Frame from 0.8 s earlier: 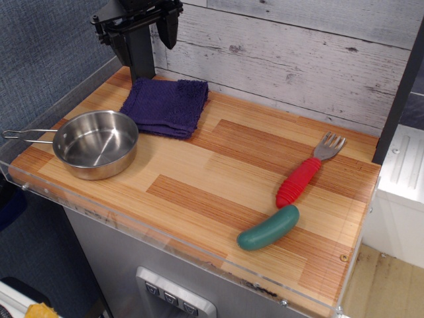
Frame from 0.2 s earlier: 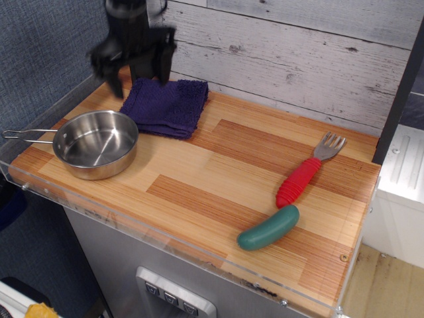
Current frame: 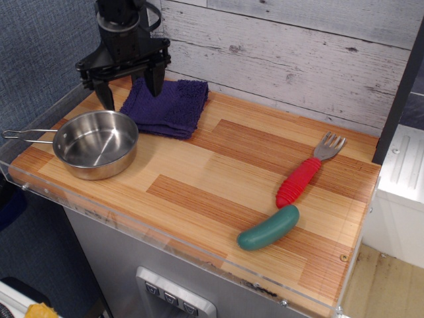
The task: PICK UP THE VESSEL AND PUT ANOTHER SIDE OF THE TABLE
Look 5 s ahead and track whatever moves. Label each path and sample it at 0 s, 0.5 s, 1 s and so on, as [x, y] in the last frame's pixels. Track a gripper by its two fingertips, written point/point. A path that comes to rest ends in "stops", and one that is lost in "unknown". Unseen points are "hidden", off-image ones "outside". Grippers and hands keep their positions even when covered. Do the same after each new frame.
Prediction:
small steel pan with wire handle: [94, 144] [94, 144] [92, 146] [87, 151] [82, 155] [86, 148] [126, 98] [168, 58] [206, 85] [230, 110] [236, 116]
black robot gripper: [111, 111]/[156, 96] [109, 134]/[155, 122] [108, 149]/[151, 139] [111, 150]/[142, 143] [114, 151]/[133, 147] [125, 142]/[134, 141] [164, 94]/[174, 94] [207, 56]/[217, 58] [243, 88]/[254, 91] [264, 119]/[277, 122] [261, 126]/[284, 131]

